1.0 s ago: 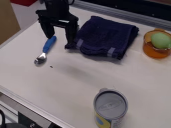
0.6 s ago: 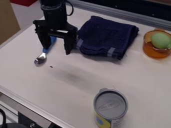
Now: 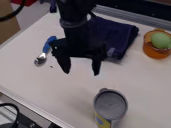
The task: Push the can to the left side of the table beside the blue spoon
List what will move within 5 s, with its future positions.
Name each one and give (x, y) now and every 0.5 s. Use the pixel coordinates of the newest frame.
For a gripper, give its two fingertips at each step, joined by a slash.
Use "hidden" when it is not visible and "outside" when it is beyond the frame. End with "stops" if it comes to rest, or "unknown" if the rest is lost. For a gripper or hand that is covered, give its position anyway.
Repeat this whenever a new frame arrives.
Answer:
tin can with silver lid: (110, 111) (110, 111) (110, 111) (110, 109) (103, 99) (91, 87) (75, 72) (65, 66) (60, 63) (56, 62) (55, 62)
black robot gripper: (67, 73)/(96, 75) (91, 108)/(124, 108) (104, 127)/(140, 127) (107, 127)/(141, 126) (98, 120)/(128, 113) (85, 105)/(112, 97) (70, 89)/(94, 80) (62, 82)/(83, 73) (57, 80)/(78, 71) (57, 79)/(78, 71) (66, 79)/(90, 73)

